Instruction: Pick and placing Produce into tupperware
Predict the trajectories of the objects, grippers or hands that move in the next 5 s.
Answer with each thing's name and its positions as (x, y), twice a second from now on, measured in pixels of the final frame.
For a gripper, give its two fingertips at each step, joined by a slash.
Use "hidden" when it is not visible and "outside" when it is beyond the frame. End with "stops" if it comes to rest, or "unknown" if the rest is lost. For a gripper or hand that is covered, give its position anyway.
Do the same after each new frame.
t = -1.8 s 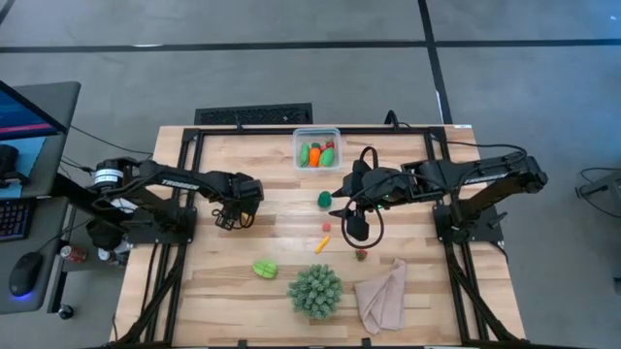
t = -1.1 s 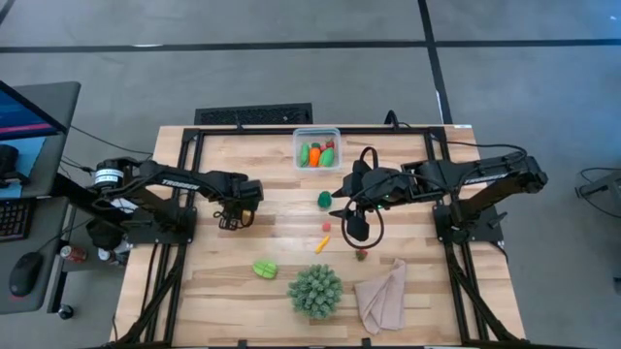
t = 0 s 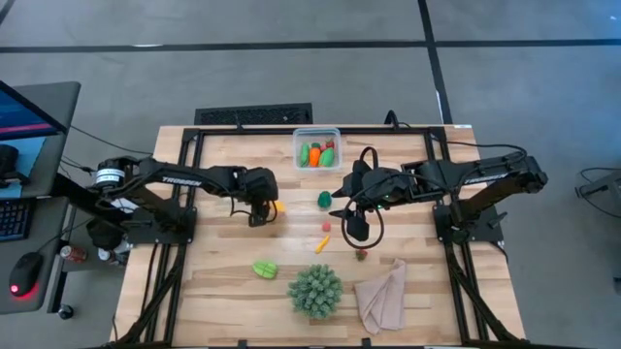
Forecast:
yellow toy banana: (273, 205) (280, 203) (289, 190) (299, 167) (303, 151) (302, 137) (314, 141) (320, 140) (316, 139) stops
robot's left gripper: (270, 198)/(270, 208) (276, 197)/(276, 205) (285, 191)/(286, 200) (295, 164)/(298, 172) (299, 149)/(303, 156) (297, 134)/(302, 142) (311, 140)/(315, 147) (316, 139)/(320, 146) (315, 135)/(319, 141) (312, 133)/(318, 142) (309, 138)/(315, 147)

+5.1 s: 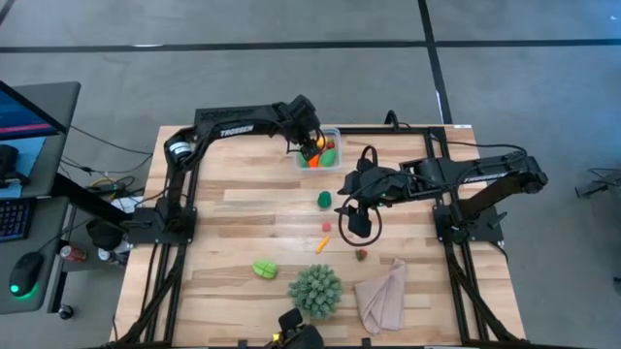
robot's left gripper: (310, 137)/(316, 147) (304, 132)/(308, 143) (280, 143)/(284, 155) (257, 170)/(261, 181) (252, 185)/(255, 196) stops
robot's right gripper: (336, 209)/(338, 194) (344, 198)/(349, 184) (371, 194)/(378, 181) (372, 207)/(379, 196) (373, 236)/(376, 222) (373, 256)/(374, 242) (366, 266)/(367, 252) (362, 262)/(363, 248) stops

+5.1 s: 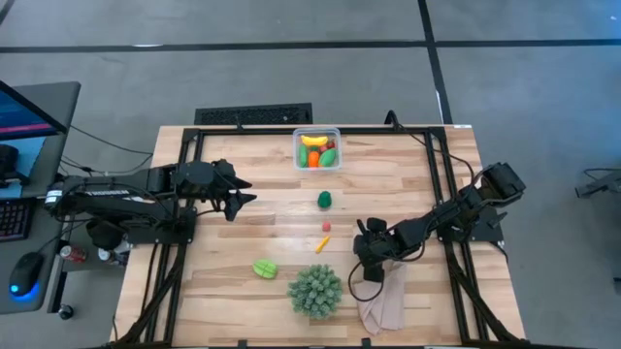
red toy strawberry: hidden hidden hidden hidden hidden hidden (365, 225) (369, 191) (370, 175) (359, 178) (348, 180)
robot's right gripper: (361, 259)/(362, 246) (362, 257)/(363, 248) (362, 257)/(363, 248) (361, 257)/(362, 248) (359, 257)/(361, 248) (360, 255)/(361, 247) (358, 230)/(361, 222) (363, 192)/(366, 185) (369, 173)/(372, 165) (368, 152)/(372, 145) (349, 144)/(353, 138)

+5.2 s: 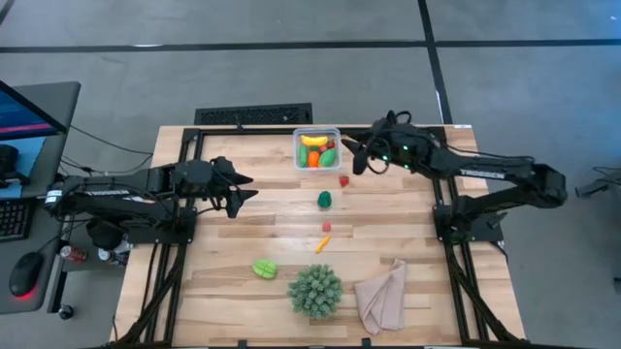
red toy strawberry: (343, 181) (360, 222) (374, 254) stops
robot's right gripper: (342, 139)/(346, 134) (349, 146)/(353, 140) (386, 198)/(387, 193) (390, 233)/(389, 226) (383, 251)/(383, 245) (378, 256)/(377, 249) (377, 258)/(374, 244) stops

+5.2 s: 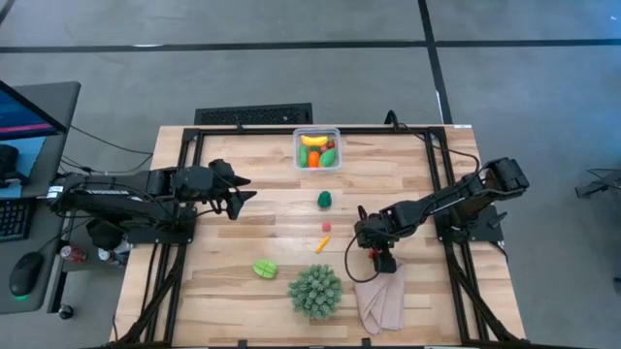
red toy strawberry: (374, 254) (374, 253) (374, 253) (374, 253) (374, 253) (364, 247) (348, 229) (336, 192) (331, 148) (326, 121) (321, 129)
robot's right gripper: (375, 261)/(373, 248) (375, 258)/(374, 251) (375, 259)/(374, 251) (375, 259)/(374, 251) (375, 259)/(374, 251) (363, 253)/(363, 245) (348, 235)/(347, 228) (333, 200)/(333, 192) (322, 150)/(323, 143) (324, 119)/(327, 112) (314, 137)/(318, 131)

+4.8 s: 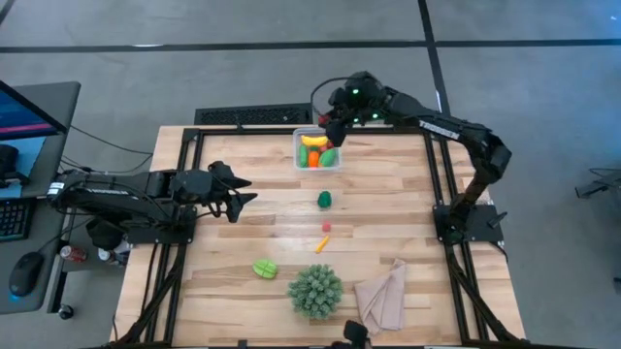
red toy strawberry: (324, 120) (316, 143) (309, 162) stops
robot's left gripper: (253, 183)/(258, 194) (253, 183)/(258, 194) (252, 182)/(258, 192) (252, 182)/(258, 192) (252, 181)/(257, 191) (255, 183)/(261, 194) (264, 215)/(266, 228) (261, 233)/(260, 246) (260, 235)/(259, 247) (263, 240)/(262, 253) (260, 256)/(260, 267)
robot's right gripper: (319, 125)/(322, 119) (313, 150)/(316, 144) (314, 149)/(317, 144) (313, 151)/(315, 147) (313, 153)/(315, 149) (317, 176)/(317, 172) (328, 176)/(327, 171) (376, 175)/(371, 167) (408, 190)/(403, 181) (397, 193)/(396, 185) (392, 213)/(393, 208)

